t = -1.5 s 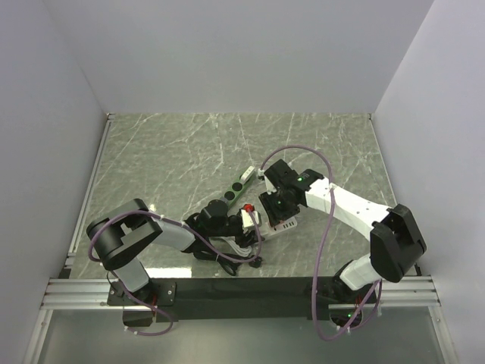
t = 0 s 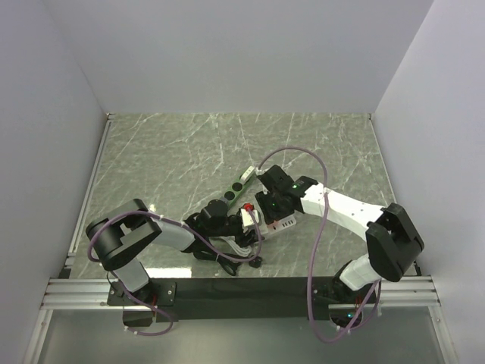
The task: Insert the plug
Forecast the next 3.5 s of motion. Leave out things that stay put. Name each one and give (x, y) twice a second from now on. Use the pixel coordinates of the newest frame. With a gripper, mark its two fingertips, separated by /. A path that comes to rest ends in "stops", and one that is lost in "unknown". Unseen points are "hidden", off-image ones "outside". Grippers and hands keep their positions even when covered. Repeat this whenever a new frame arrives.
orange plug: (273, 219) hidden hidden hidden hidden hidden (268, 209) (268, 209)
white power strip: (274, 226) (274, 223) (273, 219) (272, 218) stops
coiled white cable: (233, 243) (232, 240) (231, 237) (230, 234) (229, 233) (227, 232) stops
robot's left gripper: (261, 222)/(264, 237) (260, 220)/(264, 235) (252, 213)/(262, 236) (245, 211)/(257, 233) (236, 202)/(252, 222) (219, 193)/(240, 206) (206, 191)/(229, 199) (154, 167)/(179, 160)
robot's right gripper: (266, 222)/(277, 217) (267, 221)/(278, 217) (269, 211)/(280, 207) (267, 212)/(278, 209) (263, 207)/(274, 205) (259, 211)/(280, 206) (266, 201)/(289, 198) (310, 169)/(335, 176)

